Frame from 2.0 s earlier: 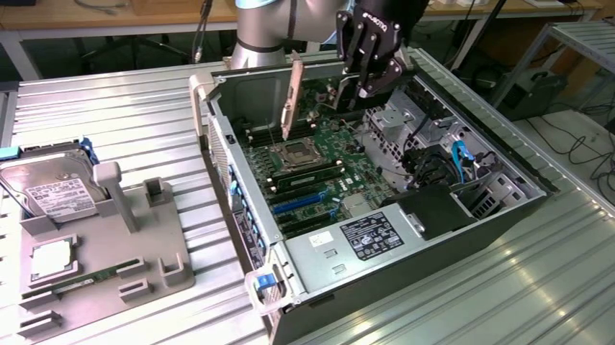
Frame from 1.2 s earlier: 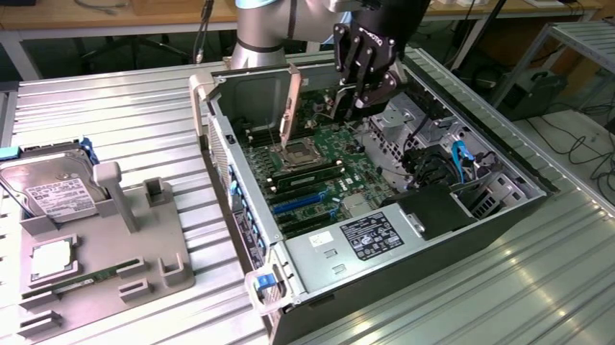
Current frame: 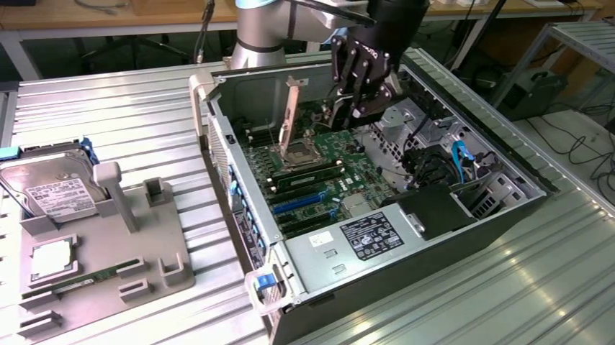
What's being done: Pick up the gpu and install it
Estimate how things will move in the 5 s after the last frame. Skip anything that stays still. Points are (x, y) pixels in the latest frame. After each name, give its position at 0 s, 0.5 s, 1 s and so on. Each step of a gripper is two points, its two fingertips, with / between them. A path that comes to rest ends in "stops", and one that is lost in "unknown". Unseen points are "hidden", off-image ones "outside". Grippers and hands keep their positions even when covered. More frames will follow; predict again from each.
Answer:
graphics card with metal bracket: (328, 115) (327, 117) (326, 120) (325, 122) (325, 123) (324, 125) (322, 128) (320, 131) (315, 137) (310, 142) (306, 147)
gripper: (343, 118)/(349, 126) (342, 120)/(348, 128) (341, 122)/(348, 130) (341, 124)/(347, 132) (340, 125)/(347, 134) (339, 128)/(346, 136) (338, 130)/(344, 139) (336, 133)/(342, 142) (332, 137)/(338, 145) (329, 141)/(334, 149) (324, 146)/(329, 155)

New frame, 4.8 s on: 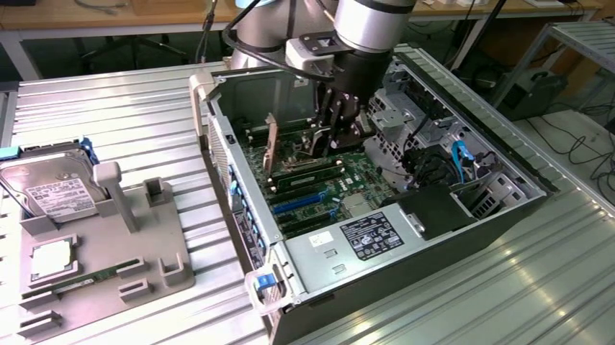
graphics card with metal bracket: (307, 146) (305, 149) (304, 152) (303, 154) (303, 157) (303, 159) (298, 161) (297, 166) (296, 170) (295, 174) (294, 178)
gripper: (325, 144)/(331, 152) (323, 149)/(328, 157) (320, 154)/(325, 162) (320, 154)/(325, 163) (321, 156)/(326, 165) (320, 158)/(325, 166) (315, 160)/(320, 169) (314, 164)/(319, 173) (313, 168)/(318, 176) (313, 173)/(318, 181) (311, 176)/(316, 185)

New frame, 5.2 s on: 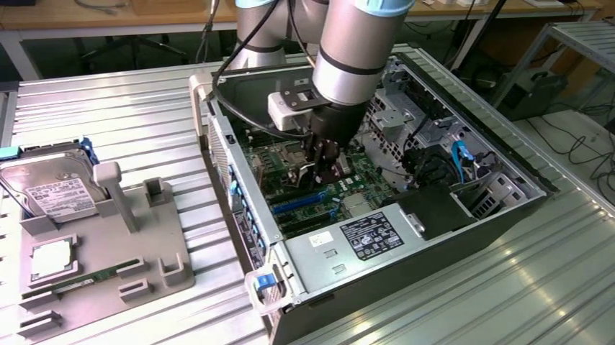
graphics card with metal bracket: (293, 179) (293, 182) (292, 184) (291, 186) (290, 187) (289, 189) stops
gripper: (310, 177)/(315, 186) (310, 180)/(314, 188) (310, 182)/(314, 190) (308, 183)/(313, 192) (308, 185)/(312, 193) (307, 186)/(311, 194) (305, 188)/(309, 196) stops

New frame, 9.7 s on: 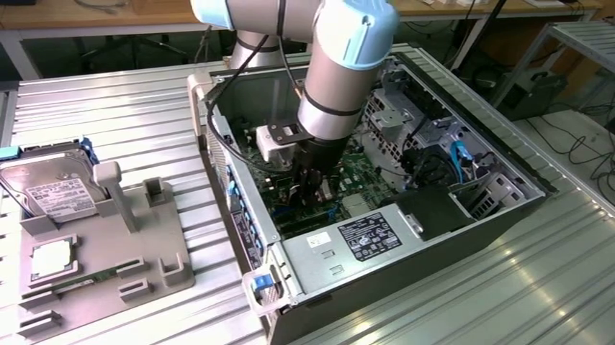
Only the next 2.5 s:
gripper: (298, 197)/(302, 205) (298, 192)/(304, 204) (300, 184)/(306, 196) (303, 174)/(310, 186) (304, 172)/(310, 184) (307, 177)/(308, 179)

